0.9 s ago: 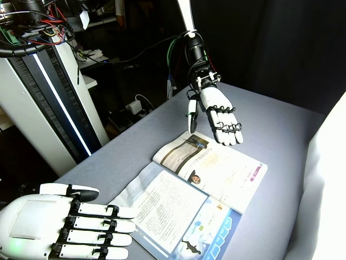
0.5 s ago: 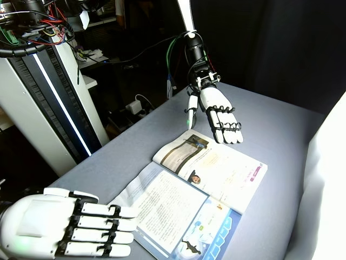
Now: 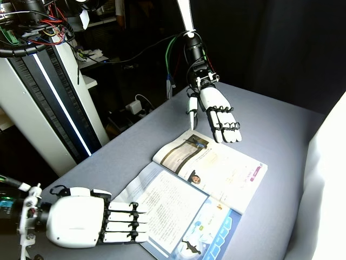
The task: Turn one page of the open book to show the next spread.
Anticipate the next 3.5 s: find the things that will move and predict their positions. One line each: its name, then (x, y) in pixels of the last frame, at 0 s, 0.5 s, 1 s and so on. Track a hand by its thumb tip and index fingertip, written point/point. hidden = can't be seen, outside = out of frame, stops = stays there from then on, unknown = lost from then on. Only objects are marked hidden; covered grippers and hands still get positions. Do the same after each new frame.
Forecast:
printed book page: (174, 212) (187, 206) (200, 197) (214, 176) (213, 168) (209, 166) (206, 168) (204, 170)
left robot hand: (111, 196)/(148, 208) (125, 189)/(161, 200) (139, 175)/(176, 183) (158, 137)/(194, 133) (150, 102)/(180, 87) (136, 94)/(169, 75) (122, 129)/(158, 126) (110, 165)/(149, 177)
right robot hand: (193, 129)/(219, 142) (192, 127)/(219, 140) (191, 125)/(218, 139) (193, 127)/(218, 141) (194, 130)/(214, 140) (199, 118)/(226, 128) (195, 111)/(230, 118) (190, 107)/(230, 112)

